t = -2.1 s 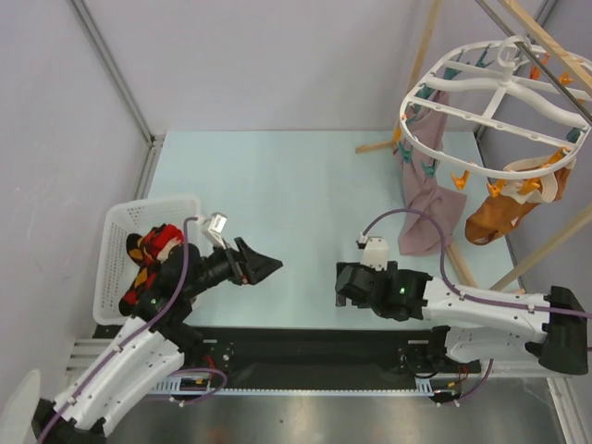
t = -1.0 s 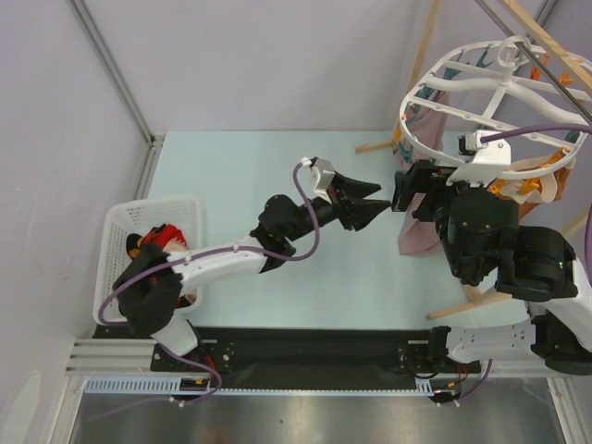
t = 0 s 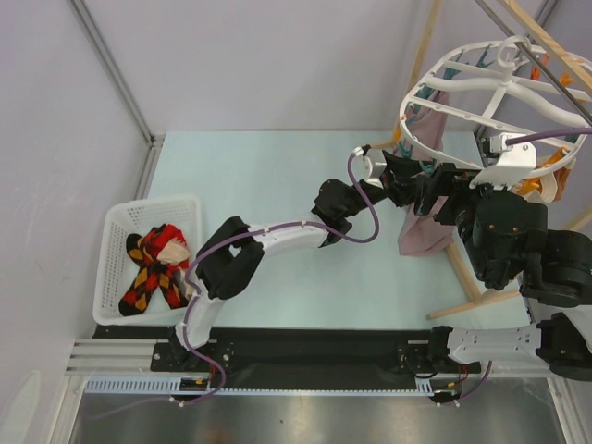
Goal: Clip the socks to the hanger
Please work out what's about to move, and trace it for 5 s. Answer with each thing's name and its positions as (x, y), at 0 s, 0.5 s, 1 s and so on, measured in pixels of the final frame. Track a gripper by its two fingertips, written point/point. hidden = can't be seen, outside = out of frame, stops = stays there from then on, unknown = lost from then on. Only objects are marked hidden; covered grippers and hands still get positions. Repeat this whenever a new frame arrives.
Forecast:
robot's left gripper: (435, 164)/(441, 176) (436, 173)/(437, 176) (432, 175)/(434, 179) (432, 181)/(434, 185) (430, 181)/(431, 184) (429, 180)/(430, 183) (409, 180)/(414, 198) (325, 147)/(341, 155) (188, 194)/(218, 181) (156, 247)/(178, 229) (168, 277)/(182, 257)
robot's right gripper: (419, 175)/(459, 176) (423, 178)/(454, 180) (413, 176)/(443, 179) (420, 171)/(447, 176) (411, 161)/(437, 166) (415, 160)/(435, 164) (430, 160)/(430, 160) (431, 162)/(432, 162) (427, 163)/(428, 163) (423, 160)/(423, 160) (421, 160)/(422, 160)

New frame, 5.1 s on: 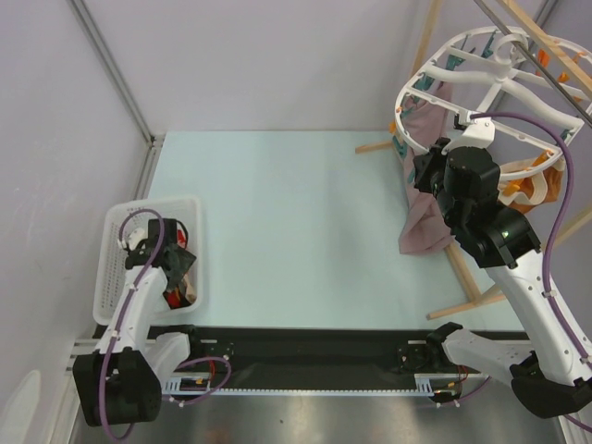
red and beige Santa sock: (166, 243) (169, 242) (169, 238) (168, 233) (170, 238) (170, 240) (170, 240) (170, 240) (170, 240) (168, 238) (166, 223)
red and beige Santa sock: (179, 271) (176, 261) (171, 244) stops
robot's left gripper: (174, 282)/(186, 265) (178, 273)/(178, 273) (163, 232)/(163, 232) (157, 225)/(159, 221) (139, 233)/(159, 209) (131, 248)/(149, 228) (169, 253)/(167, 226) (166, 258)/(158, 242) (165, 258)/(155, 240) (159, 250)/(158, 247) (149, 222)/(149, 222)

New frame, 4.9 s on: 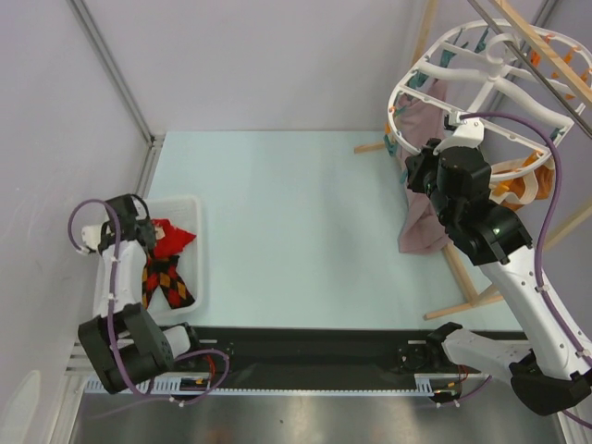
red and beige Santa sock: (162, 235) (178, 192) (269, 191) (332, 218) (362, 229) (368, 229) (373, 229) (375, 227) (374, 222) stops
white round clip hanger: (490, 99) (489, 99) (480, 97) (456, 95) (442, 94) (435, 92) stops
wooden drying rack: (515, 162) (515, 162) (510, 163) (499, 165) (493, 166) (490, 166) stops
robot's left gripper: (150, 233)/(150, 233) (172, 190)/(172, 190) (272, 189)/(272, 189) (330, 208)/(330, 208) (362, 206)/(362, 206) (366, 192)/(366, 192) (370, 195)/(370, 195) (372, 198)/(372, 198) (371, 194)/(371, 194) (372, 190)/(372, 190) (373, 188)/(373, 188)
robot's right gripper: (412, 161)/(413, 161) (411, 161)/(412, 161) (405, 163)/(406, 163) (394, 166)/(394, 166) (384, 165)/(385, 165) stops

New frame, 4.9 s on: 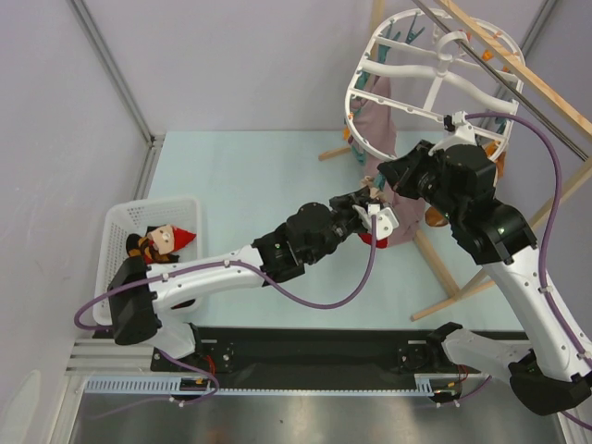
red and beige Santa sock: (373, 219) (372, 218) (376, 221) (383, 220) (395, 221) (401, 216) (391, 214) (379, 207) (370, 205) (375, 207) (381, 209)
white round clip hanger: (435, 91) (439, 93) (446, 94) (448, 94) (448, 95) (448, 96) stops
robot's left gripper: (373, 189)/(373, 189) (375, 185)/(375, 185) (372, 179)/(379, 190) (331, 167)/(351, 190) (351, 196)/(371, 224) (376, 206)/(395, 232) (372, 211)/(385, 238) (335, 203)/(350, 230) (294, 203)/(314, 225) (185, 212)/(213, 205) (158, 245)/(175, 227)
robot's right gripper: (384, 168)/(384, 168) (381, 168)/(388, 170) (368, 178)/(386, 182) (369, 183)/(395, 187) (379, 186)/(409, 189) (384, 188)/(418, 191) (399, 197)/(431, 197) (392, 203)/(415, 197) (383, 207)/(404, 198) (370, 221)/(387, 207) (362, 224)/(380, 212)

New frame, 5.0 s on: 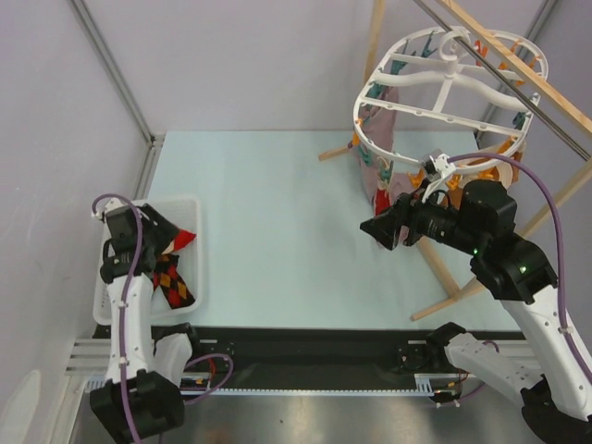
red and beige Santa sock: (381, 209) (388, 213) (384, 211) (379, 209) (378, 209) (382, 212) (385, 214) (392, 217) (406, 222) (426, 220) (418, 211)
robot's left gripper: (158, 245)/(175, 227) (266, 183)/(287, 190) (342, 161)/(351, 178) (363, 161)/(368, 175) (367, 153)/(370, 165) (371, 150)/(374, 162) (379, 161)/(381, 169) (380, 168)/(380, 170) (389, 175)/(390, 178) (397, 176)/(401, 193) (404, 172)/(408, 187)
robot's right gripper: (362, 224)/(380, 212) (372, 181)/(393, 174) (377, 176)/(398, 169) (378, 175)/(399, 168) (364, 179)/(384, 172) (351, 185)/(371, 177) (346, 185)/(369, 176) (344, 186)/(368, 178) (360, 181)/(383, 179) (400, 180)/(421, 180) (402, 181)/(423, 181)

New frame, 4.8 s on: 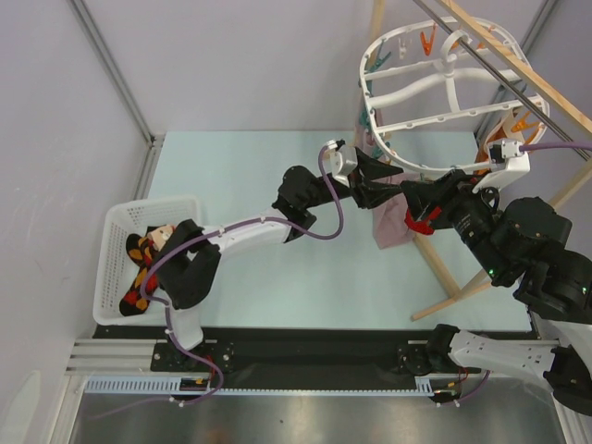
red and beige Santa sock: (422, 211) (412, 211) (411, 225) (415, 229) (417, 227) (415, 226) (414, 223) (413, 218) (410, 214) (400, 212) (407, 214)
robot's left gripper: (403, 171)/(407, 186) (405, 172)/(409, 188) (405, 176)/(407, 180) (402, 177)/(404, 181) (405, 183)/(407, 187) (405, 182)/(407, 186) (404, 182)/(406, 186) (403, 181)/(405, 185) (403, 180)/(405, 184) (371, 178)/(377, 191) (268, 143)/(279, 147)
robot's right gripper: (402, 181)/(424, 181) (401, 182)/(422, 181) (391, 182)/(412, 181) (369, 183)/(390, 182) (380, 177)/(399, 176) (383, 175)/(405, 174) (380, 172)/(401, 170) (382, 168)/(402, 167) (388, 166)/(397, 165) stops

